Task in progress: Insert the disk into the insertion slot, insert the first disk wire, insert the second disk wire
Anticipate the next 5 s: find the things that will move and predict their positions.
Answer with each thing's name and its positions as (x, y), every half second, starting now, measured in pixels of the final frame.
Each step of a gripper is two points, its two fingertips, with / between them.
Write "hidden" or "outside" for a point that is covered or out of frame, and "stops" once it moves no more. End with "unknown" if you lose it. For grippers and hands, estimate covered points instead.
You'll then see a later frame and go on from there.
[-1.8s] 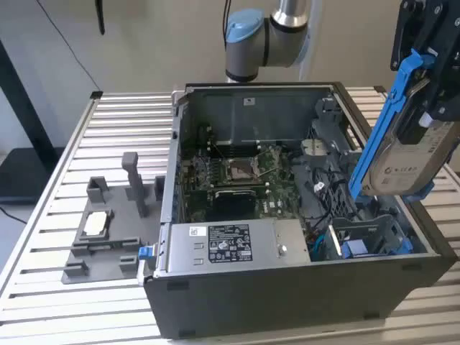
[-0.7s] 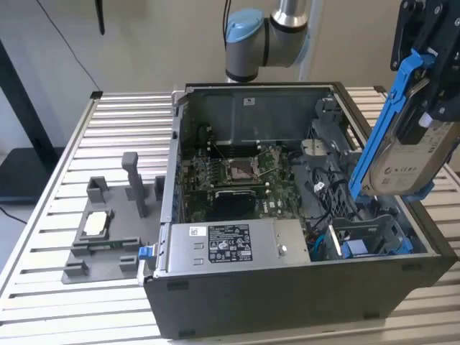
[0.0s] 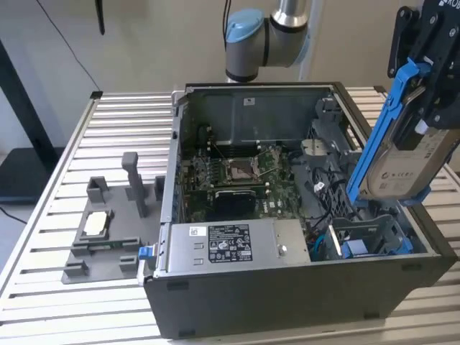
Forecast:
hard disk in blue caddy: (416, 138) (414, 142) (411, 148) (408, 154) (405, 161) (402, 167) (400, 173) (397, 179) (394, 185) (392, 190) (390, 196)
black robot gripper: (404, 148)/(398, 137) (402, 152)/(396, 140) (400, 157)/(394, 145) (397, 163)/(392, 150) (395, 169)/(389, 156) (392, 175)/(387, 162) (389, 181)/(384, 168) (386, 187)/(381, 173) (383, 193)/(378, 179) (379, 198)/(374, 185) (377, 204)/(372, 190)

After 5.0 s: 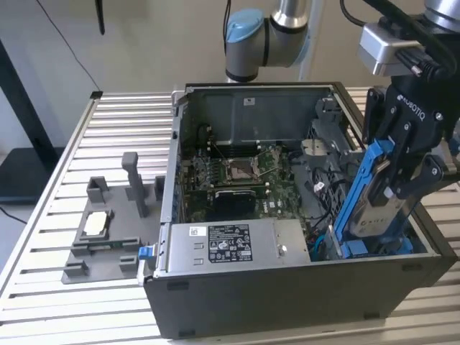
hard disk in blue caddy: (390, 196) (388, 200) (386, 203) (385, 203) (385, 203) (387, 209) (388, 212) (388, 211) (387, 211) stops
black robot gripper: (377, 204)/(372, 190) (374, 209)/(369, 196) (372, 212)/(367, 199) (372, 213)/(367, 200) (372, 213)/(367, 200) (374, 217)/(365, 196) (375, 218)/(364, 193) (374, 217)/(364, 195) (372, 214)/(366, 199) (371, 213)/(365, 198) (370, 212)/(363, 196)

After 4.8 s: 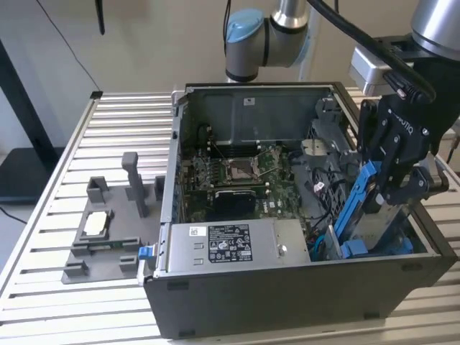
hard disk in blue caddy: (385, 209) (381, 215) (374, 225) (363, 241) stops
black robot gripper: (370, 212)/(364, 197) (370, 213)/(361, 194) (370, 212)/(360, 190) (373, 208)/(361, 184) (375, 204)/(364, 179) (381, 200)/(369, 177) (390, 198)/(377, 176) (394, 194)/(379, 174) (393, 188)/(379, 169) stops

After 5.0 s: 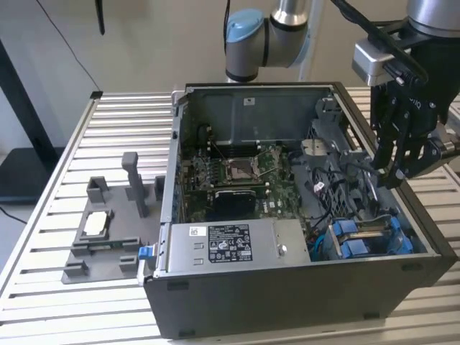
black robot gripper: (391, 187)/(377, 167) (388, 185)/(379, 174) (385, 184)/(381, 180) (384, 184)/(381, 180) (382, 187)/(378, 183) (378, 191)/(374, 187) (378, 197)/(374, 193) (378, 203)/(374, 198) (378, 208)/(374, 204) stops

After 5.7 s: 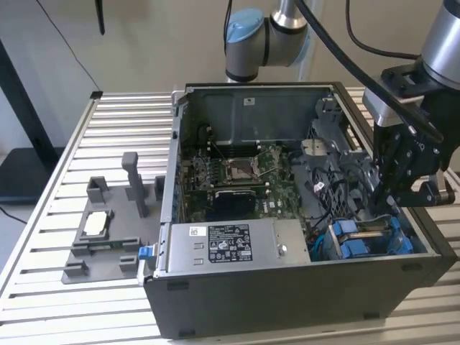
black robot gripper: (377, 213)/(372, 209) (377, 214)/(372, 210) (377, 215)/(372, 211) (377, 217)/(373, 212) (378, 218)/(374, 214) (378, 220)/(374, 216) stops

